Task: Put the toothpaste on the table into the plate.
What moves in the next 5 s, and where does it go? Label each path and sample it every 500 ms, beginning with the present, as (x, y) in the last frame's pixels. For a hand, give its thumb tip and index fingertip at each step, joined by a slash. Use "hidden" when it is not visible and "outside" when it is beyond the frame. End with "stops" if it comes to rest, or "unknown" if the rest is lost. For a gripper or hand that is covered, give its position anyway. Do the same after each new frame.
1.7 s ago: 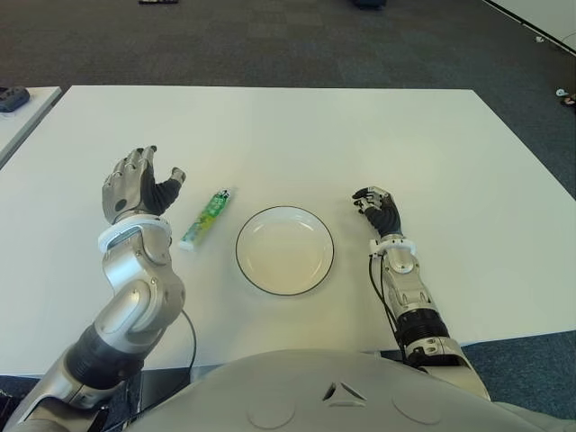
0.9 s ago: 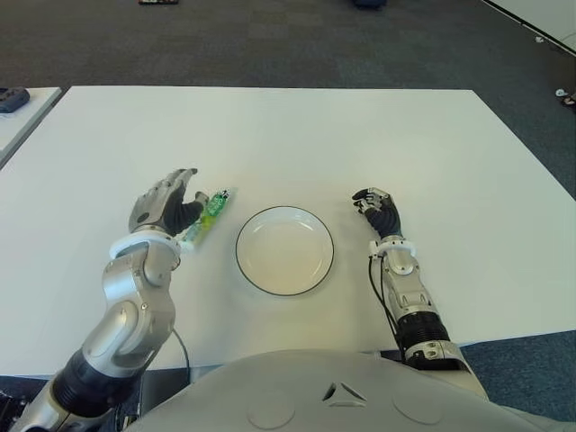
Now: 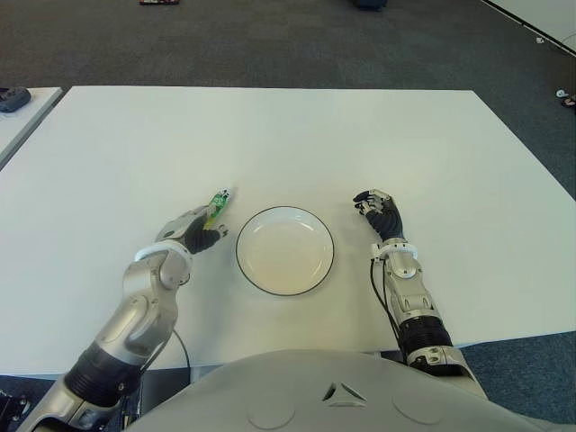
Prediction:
green toothpaste tube: (206, 219) (203, 214) (200, 209) (194, 209) (193, 210) (193, 210) (193, 210) (193, 210) (193, 208) (193, 202) (193, 197)
left robot hand: (225, 230)/(212, 209) (223, 225)/(209, 205) (222, 219)/(207, 201) (210, 211)/(192, 193) (196, 200)/(175, 180) (194, 196)/(171, 176) (193, 196)/(166, 177) (204, 200)/(177, 184) (215, 204)/(189, 191) (220, 202)/(195, 189) (218, 196)/(195, 184)

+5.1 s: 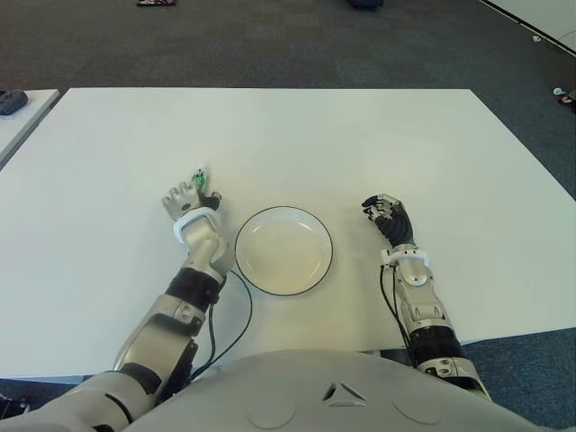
green toothpaste tube: (193, 197) (189, 197) (181, 198) (176, 199) (171, 200) (168, 201) (168, 203) (180, 190) (194, 180) (221, 177) (248, 175)
left robot hand: (217, 195)/(194, 184) (209, 193)/(189, 183) (199, 196)/(180, 184) (192, 196)/(175, 184) (187, 195)/(172, 184) (181, 195)/(168, 183) (178, 195)/(167, 183) (188, 180)/(186, 171) (201, 168)/(207, 162) (227, 168)/(236, 160) (253, 168)/(265, 159)

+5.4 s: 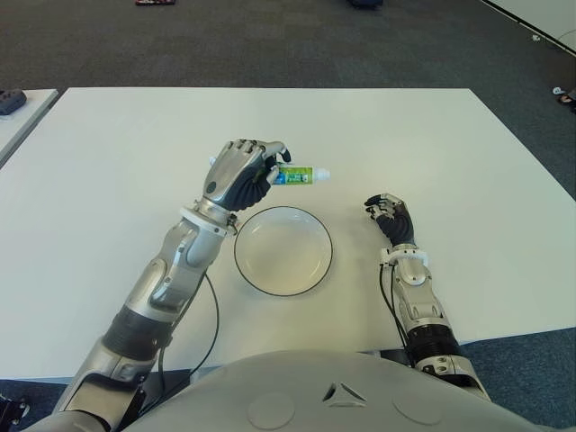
green toothpaste tube: (269, 174) (281, 209) (284, 239) stops
left robot hand: (275, 168)/(288, 158) (286, 206)/(299, 198) (292, 237)/(302, 232) (292, 236)/(302, 232) (292, 235)/(301, 232) (291, 236)/(303, 229) (297, 241)/(310, 206) (304, 235)/(307, 178) (300, 216)/(283, 154) (262, 184)/(233, 147) (237, 185)/(208, 166)

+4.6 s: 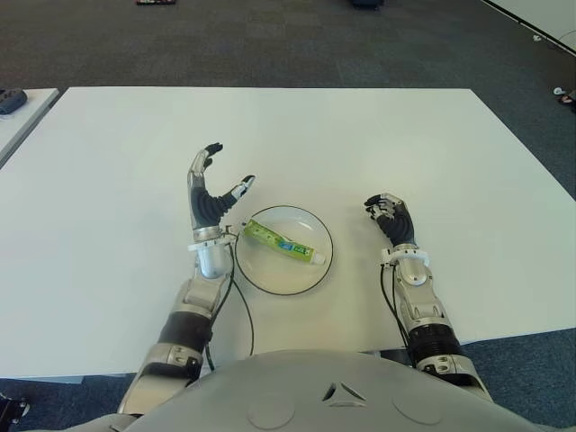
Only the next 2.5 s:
left robot hand: (253, 177)/(221, 147) (233, 186)/(205, 171) (236, 193)/(215, 176) (239, 201)/(223, 182) (241, 208)/(229, 190) (241, 211)/(230, 193)

